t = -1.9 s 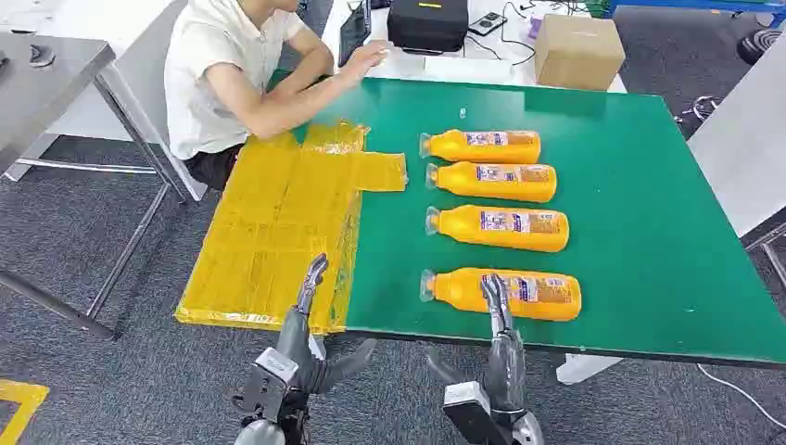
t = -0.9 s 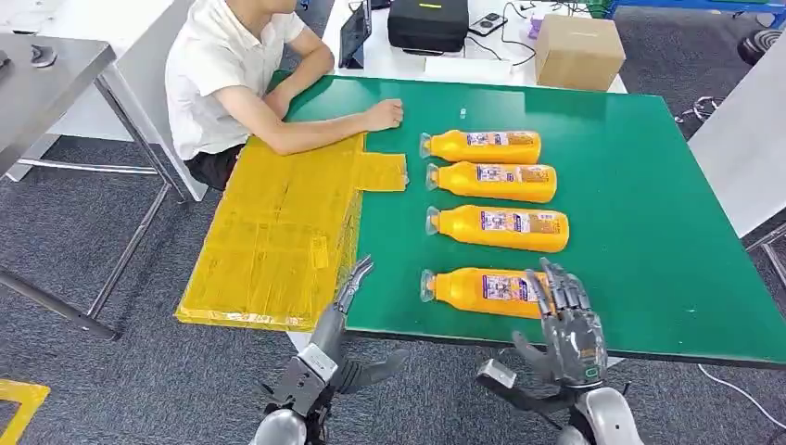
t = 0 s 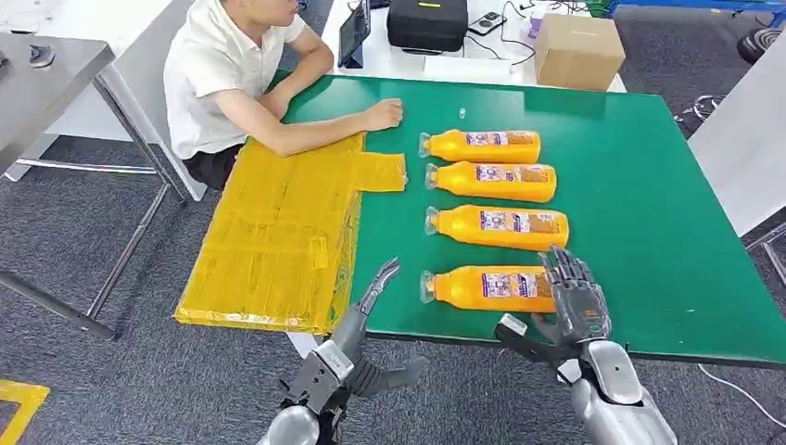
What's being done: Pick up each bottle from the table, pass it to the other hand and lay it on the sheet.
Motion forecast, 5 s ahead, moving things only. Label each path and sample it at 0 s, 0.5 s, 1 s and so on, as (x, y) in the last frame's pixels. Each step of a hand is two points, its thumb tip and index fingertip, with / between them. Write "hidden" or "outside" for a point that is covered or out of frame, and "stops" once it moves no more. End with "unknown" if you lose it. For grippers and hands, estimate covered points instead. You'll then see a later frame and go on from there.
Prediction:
orange detergent bottle: (505, 289) (501, 284) (484, 275) (467, 265) (450, 256) (406, 268) (351, 289) (335, 295) (328, 291) (317, 279) (307, 268)
orange detergent bottle: (500, 227) (496, 227) (497, 227) (499, 227) (500, 227) (500, 227) (500, 227) (500, 227) (500, 227) (503, 243) (506, 259)
left robot hand: (426, 360)/(398, 261) (427, 358)/(397, 259) (412, 343)/(376, 254) (397, 329)/(356, 248) (382, 315)/(335, 242) (379, 315)/(335, 256) (379, 315)/(334, 261) (378, 312)/(336, 251) (366, 306)/(336, 259) (349, 295)/(323, 249) (332, 284)/(310, 239)
right robot hand: (534, 315)/(542, 253) (527, 309)/(533, 256) (511, 307)/(520, 255) (495, 305)/(507, 255) (479, 304)/(494, 254) (432, 317)/(448, 265) (386, 341)/(397, 280) (367, 349)/(381, 293) (359, 375)/(382, 296) (397, 350)/(440, 284) (435, 325)/(498, 271)
human hand on the right: (395, 103)/(402, 108) (393, 106)/(399, 111) (394, 105)/(400, 110) (395, 104)/(401, 109) (395, 103)/(402, 108) (396, 103)/(402, 108) (397, 103)/(403, 108) (397, 103)/(403, 108) (392, 95)/(399, 98) (402, 107)/(410, 108) (413, 119)/(420, 117)

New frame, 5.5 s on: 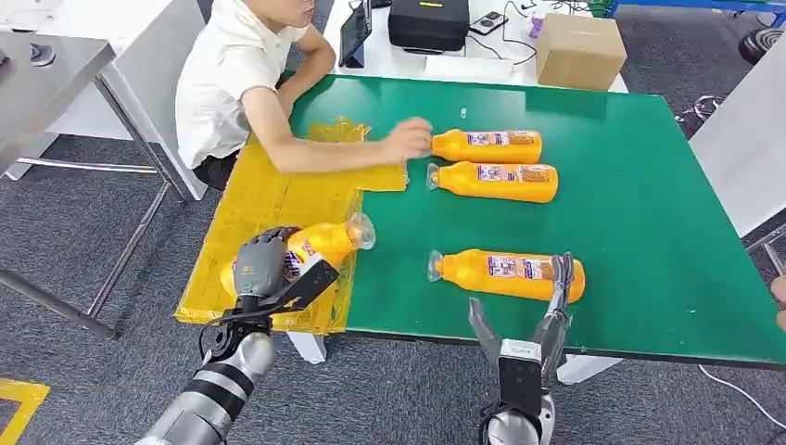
orange detergent bottle: (296, 256) (297, 258) (298, 259) (298, 261) (298, 261) (305, 180) (322, 127) stops
orange detergent bottle: (510, 274) (510, 275) (511, 276) (511, 277) (511, 277) (510, 276) (511, 273) (511, 267) (495, 247) (491, 247) (413, 259)
left robot hand: (314, 273)/(296, 229) (322, 275)/(308, 229) (330, 277)/(320, 229) (366, 287)/(356, 221) (401, 301)/(387, 223) (439, 334)/(421, 242) (452, 350)/(436, 253) (457, 352)/(442, 251) (438, 336)/(404, 248) (419, 330)/(384, 254) (405, 316)/(365, 248)
right robot hand: (473, 300)/(556, 258) (464, 305)/(544, 259) (455, 309)/(532, 260) (455, 317)/(510, 260) (474, 323)/(507, 262) (501, 310)/(532, 250) (516, 299)/(542, 240) (523, 291)/(538, 248) (504, 289)/(525, 248) (487, 292)/(516, 254) (419, 316)/(440, 263)
human hand on the right: (424, 132)/(431, 127) (401, 112)/(408, 110) (378, 93)/(386, 94) (365, 79)/(372, 82) (323, 198)/(326, 211) (308, 159)/(313, 174) (322, 98)/(333, 114) (372, 168)/(383, 175) stops
human hand on the left: (270, 107)/(280, 122) (269, 107)/(280, 122) (268, 107)/(279, 122) (268, 107)/(279, 122) (260, 118)/(268, 133) (250, 98)/(245, 108) (254, 100)/(248, 112) (254, 103)/(255, 120) (251, 110)/(251, 129) stops

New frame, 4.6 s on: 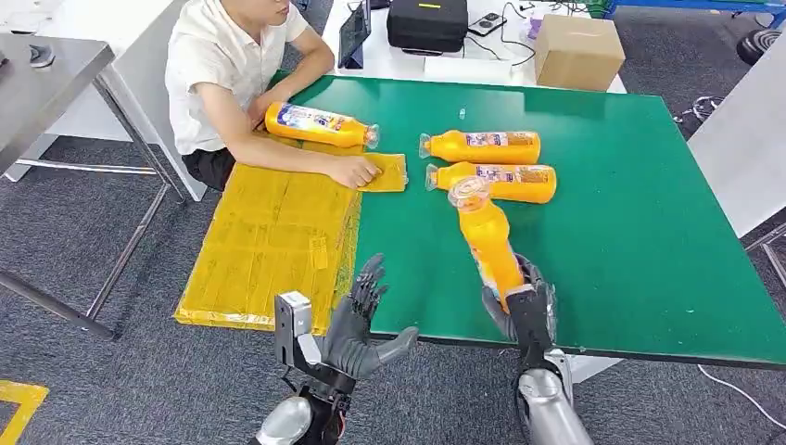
orange detergent bottle: (491, 248) (393, 262) (371, 265) (351, 267) (340, 267) (310, 248) (285, 231) (295, 252) (307, 264) (322, 261) (325, 261)
left robot hand: (415, 329)/(381, 256) (403, 312)/(361, 246) (391, 299)/(342, 247) (379, 285)/(323, 247) (365, 274)/(305, 245) (345, 258)/(272, 232) (317, 246)/(268, 203) (325, 269)/(310, 218) (333, 285)/(342, 232) (344, 291)/(358, 244) (350, 295)/(368, 251)
right robot hand: (484, 293)/(515, 256) (403, 322)/(421, 264) (376, 331)/(399, 264) (355, 338)/(384, 263) (364, 337)/(402, 255) (431, 308)/(494, 243) (558, 296)/(648, 244) (551, 309)/(616, 247) (543, 317)/(591, 248) (533, 316)/(575, 247) (527, 315)/(567, 246)
human hand on the right: (371, 163)/(382, 172) (371, 163)/(382, 171) (370, 163)/(381, 171) (377, 162)/(386, 171) (413, 158)/(420, 170) (449, 166)/(455, 180) (451, 166)/(458, 182) (452, 165)/(459, 180) (451, 165)/(459, 179) (450, 165)/(457, 179) (453, 178)/(460, 191)

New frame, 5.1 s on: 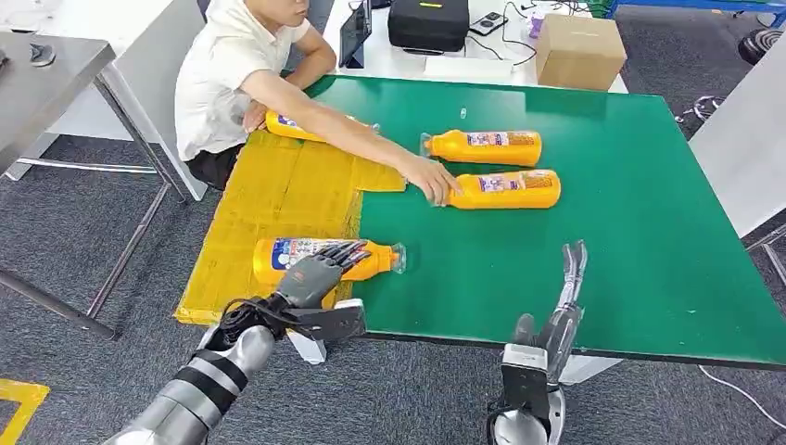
orange detergent bottle: (325, 261) (325, 262) (322, 261) (311, 221) (307, 162) (306, 162) (303, 165) (299, 170) (300, 167) stops
orange detergent bottle: (496, 191) (501, 266) (499, 279) (499, 278) (499, 278) (496, 276) (490, 269) (477, 253) (453, 257) (423, 263) (391, 268)
left robot hand: (351, 295)/(370, 252) (398, 316)/(378, 218) (396, 302)/(352, 217) (407, 310)/(366, 225) (417, 312)/(377, 225) (429, 314)/(392, 224) (432, 316)/(398, 226) (434, 320)/(402, 229) (413, 309)/(375, 238) (403, 304)/(358, 246) (405, 304)/(353, 252)
right robot hand: (526, 315)/(566, 246) (446, 322)/(497, 254) (522, 315)/(554, 255) (549, 316)/(570, 255) (528, 313)/(546, 253) (503, 304)/(518, 244) (491, 294)/(504, 237) (484, 283)/(497, 238) (456, 288)/(472, 246) (429, 300)/(445, 253) (408, 312)/(419, 258)
human hand on the right: (454, 182)/(461, 194) (452, 248)/(456, 263) (417, 247)/(418, 274) (366, 203)/(361, 236) (372, 129)/(368, 151) (392, 105)/(398, 120) (388, 128)/(401, 133) (387, 134)/(402, 138) (392, 132)/(408, 135) (407, 131)/(417, 138) (427, 131)/(429, 147)

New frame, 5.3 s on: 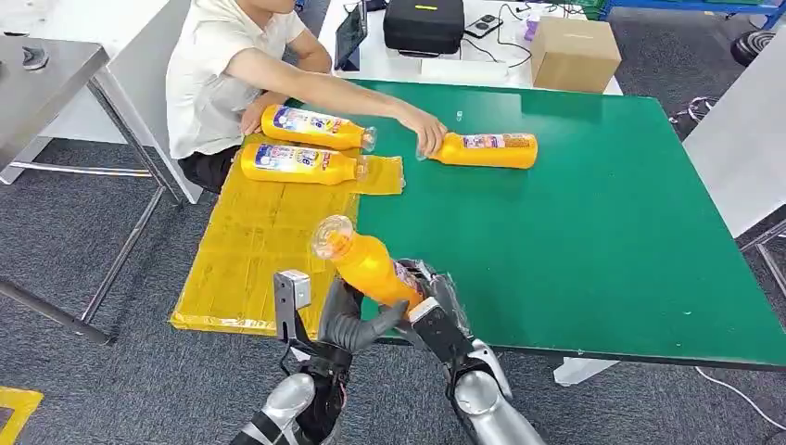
orange detergent bottle: (372, 270) (357, 269) (352, 268) (336, 257) (319, 246) (317, 249) (319, 256) (327, 264) (334, 270) stops
orange detergent bottle: (480, 150) (481, 215) (496, 279) (496, 278) (495, 278) (495, 278) stops
left robot hand: (407, 304)/(350, 256) (392, 285)/(343, 246) (384, 279)/(357, 234) (365, 275)/(343, 221) (346, 271)/(328, 208) (348, 273)/(337, 217) (355, 277)/(351, 232) (364, 297)/(374, 242) (375, 313)/(394, 244) (391, 300)/(395, 221) (393, 296)/(371, 208)
right robot hand: (395, 320)/(403, 262) (372, 316)/(388, 263) (368, 313)/(384, 262) (379, 312)/(412, 244) (389, 310)/(440, 226) (411, 311)/(458, 222) (436, 312)/(473, 220) (439, 312)/(470, 220) (437, 313)/(464, 221) (437, 322)/(466, 228) (459, 327)/(497, 243)
human hand on the right: (440, 132)/(436, 152) (441, 200)/(434, 226) (446, 246)/(442, 272) (439, 192)/(440, 211) (431, 139)/(439, 150) (431, 128)/(440, 136) (433, 128)/(443, 134) (434, 128)/(443, 134) (433, 128)/(443, 134) (433, 127)/(443, 133) (406, 146)/(408, 160)

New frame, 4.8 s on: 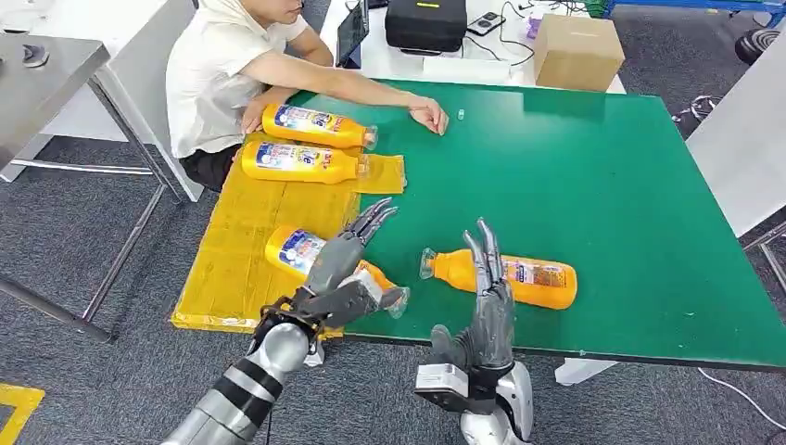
orange detergent bottle: (334, 269) (336, 268) (325, 226) (305, 193) stops
orange detergent bottle: (501, 277) (502, 277) (502, 277) (502, 277) (502, 276) (504, 273) (505, 270) (496, 265) (473, 256) (450, 247) (436, 242)
left robot hand: (400, 293)/(395, 208) (381, 300)/(334, 208) (392, 331)/(335, 236) (398, 325)/(340, 229) (406, 314)/(349, 217) (410, 311)/(353, 213) (410, 311)/(354, 215) (407, 314)/(355, 222) (402, 322)/(359, 238) (397, 330)/(363, 253) (394, 334)/(365, 263)
right robot hand: (437, 328)/(467, 232) (491, 326)/(542, 258) (555, 322)/(589, 262) (547, 313)/(567, 253) (510, 310)/(527, 250) (505, 303)/(520, 243) (510, 297)/(526, 240) (502, 294)/(517, 242) (481, 290)/(496, 240) (460, 287)/(475, 239) (447, 285)/(462, 238)
human hand on the right: (432, 127)/(442, 133) (366, 176)/(357, 200) (308, 204)/(305, 229) (290, 176)/(284, 197) (293, 85)/(297, 99) (291, 56)/(298, 65) (289, 56)/(297, 63) (287, 54)/(294, 60) stops

